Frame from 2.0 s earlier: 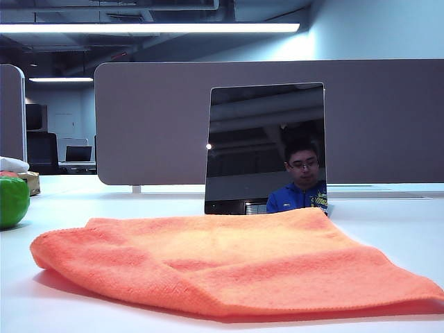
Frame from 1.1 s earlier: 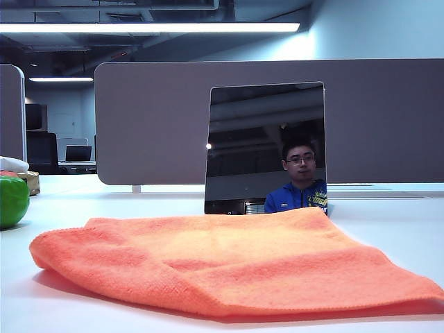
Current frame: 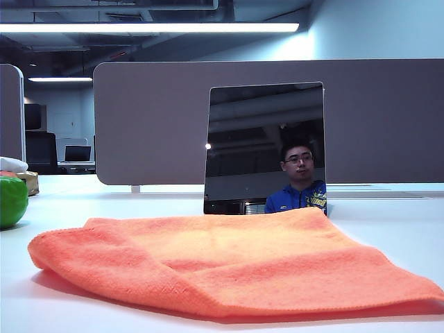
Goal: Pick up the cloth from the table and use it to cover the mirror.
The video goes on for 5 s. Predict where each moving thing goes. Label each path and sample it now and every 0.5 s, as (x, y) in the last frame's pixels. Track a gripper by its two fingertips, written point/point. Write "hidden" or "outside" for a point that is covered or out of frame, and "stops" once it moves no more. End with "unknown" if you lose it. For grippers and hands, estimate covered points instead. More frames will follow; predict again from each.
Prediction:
robot's left gripper: outside (10, 137)/(13, 135) (17, 139)/(24, 126) stops
robot's right gripper: outside (422, 159)/(433, 162) (433, 179)/(433, 176) (442, 212)/(431, 194) outside/(439, 202) outside/(413, 198) outside/(414, 262) (415, 285)/(388, 251) (403, 301)/(380, 265) (400, 274)/(376, 238) outside/(420, 241)

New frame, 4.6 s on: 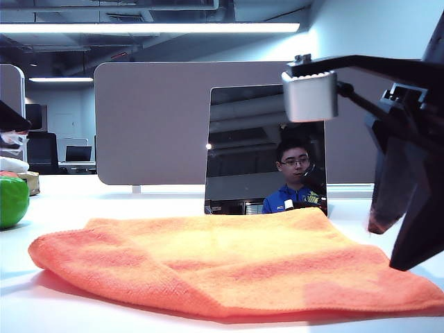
orange cloth: (230, 265) (230, 265) (230, 265) (229, 264) (222, 260) (212, 256) (212, 253) (213, 231) (205, 235) (198, 243) (198, 243)
robot's left gripper: (17, 138)/(25, 124) (17, 138)/(25, 124) (17, 138)/(25, 124) (17, 138)/(25, 124) (17, 137)/(25, 124) (17, 137)/(25, 124) (18, 137)/(25, 124) (17, 137)/(25, 125) (25, 183)/(33, 159) (63, 226)/(70, 201) (74, 246)/(87, 228)
robot's right gripper: (402, 261)/(379, 226) outside/(423, 242) outside/(419, 249) (436, 310)/(408, 269) (402, 295)/(384, 256) (353, 288)/(345, 252) (355, 269)/(355, 265) (321, 171)/(321, 169) (308, 174)/(308, 172) stops

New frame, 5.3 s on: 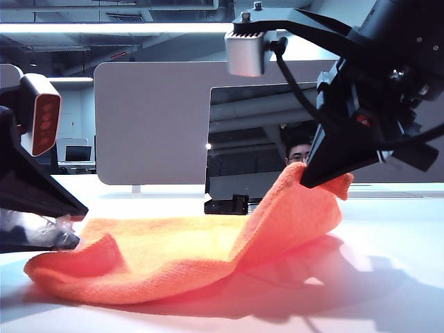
orange cloth: (198, 243) (197, 244) (197, 244) (201, 240) (198, 241) (198, 240) (197, 245) (198, 247) (196, 259) (196, 262) (197, 265)
robot's left gripper: (79, 244)/(87, 217) (71, 256)/(83, 234) (68, 276)/(81, 255) (68, 271)/(85, 253) (87, 244)/(88, 243) (106, 206)/(107, 206) (101, 220)/(108, 203) (89, 267)/(109, 236) (106, 270)/(120, 233) (113, 262)/(117, 217) (124, 229)/(112, 175)
robot's right gripper: (307, 175)/(308, 172) (308, 175)/(308, 172) (308, 175)/(308, 173) (309, 178)/(309, 175) (308, 178)/(308, 176) (308, 178)/(308, 176) (308, 178)/(308, 176) (307, 179)/(307, 176) (307, 186)/(307, 184) stops

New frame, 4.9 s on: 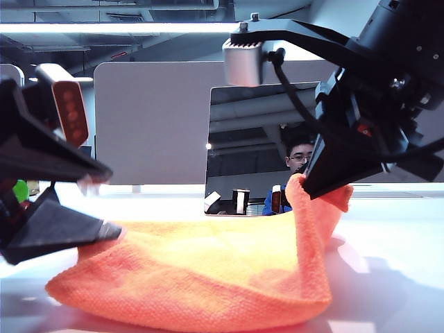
orange cloth: (198, 265) (194, 263) (190, 262) (194, 245) (198, 237) (205, 227) (207, 222) (206, 222) (205, 224) (204, 226) (211, 226)
robot's left gripper: (120, 242)/(113, 190) (118, 247)/(114, 194) (105, 272)/(120, 235) (96, 251)/(124, 233) (137, 196)/(156, 165) (130, 204)/(149, 171) (52, 217)/(59, 233) (62, 219)/(64, 242) (70, 239)/(71, 254) (57, 259)/(56, 271) (63, 272)/(63, 272)
robot's right gripper: (307, 187)/(307, 184) (307, 187)/(307, 184) (278, 191)/(279, 189) (277, 191)/(278, 188) (274, 184)/(274, 182) (283, 175)/(284, 172) (289, 164)/(290, 162) (289, 164)/(290, 161) (291, 166)/(292, 164) (291, 166)/(292, 164) (293, 169)/(294, 167)

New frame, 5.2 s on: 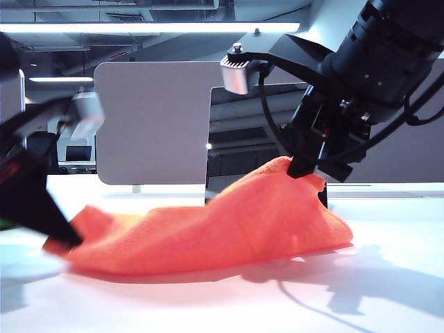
orange cloth: (214, 225) (217, 178) (217, 130) (218, 105) (247, 103) (265, 114) (262, 122) (271, 124) (275, 121) (278, 122) (271, 130)
robot's left gripper: (77, 252)/(77, 253) (123, 119)/(124, 119) (133, 71)/(133, 71) (129, 14)/(130, 13) (159, 45)/(160, 44) (182, 63)/(183, 62) (190, 72)/(191, 72) (194, 84)/(195, 84) (192, 74)/(193, 74) (205, 84)/(206, 84) (202, 85)/(203, 84)
robot's right gripper: (293, 169)/(294, 166) (288, 132)/(289, 130) (306, 42)/(308, 40) (289, 8)/(291, 7) (329, 5)/(331, 4) (347, 21)/(349, 20) (339, 36)/(341, 36) (339, 45)/(341, 44) (337, 45)/(339, 44) (352, 56)/(354, 55) (350, 65)/(351, 64)

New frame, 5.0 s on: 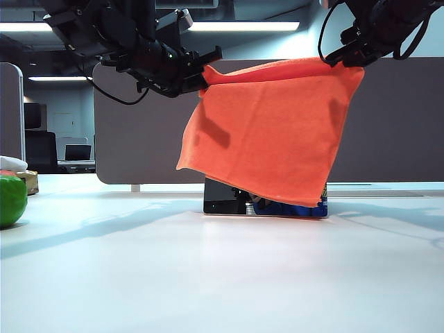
orange cloth: (271, 130) (268, 131) (268, 131) (267, 132) (269, 139) (269, 134) (268, 135) (269, 140) stops
robot's left gripper: (202, 84)/(203, 84) (197, 84)/(204, 82) (196, 75)/(206, 72) (208, 63)/(208, 62) (200, 70)/(200, 70) (193, 71)/(194, 71) (190, 77)/(191, 77) (191, 92)/(192, 91) (182, 107)/(186, 107) (173, 110)/(190, 107) (170, 104)/(203, 97)
robot's right gripper: (350, 65)/(351, 64) (348, 66)/(350, 65) (345, 70)/(346, 69) (341, 71)/(343, 70) (338, 78)/(339, 77) (337, 68)/(339, 67) (337, 71)/(338, 70) (340, 74)/(342, 73) (350, 97)/(360, 91) (355, 98)/(369, 89) (342, 54)/(357, 46)

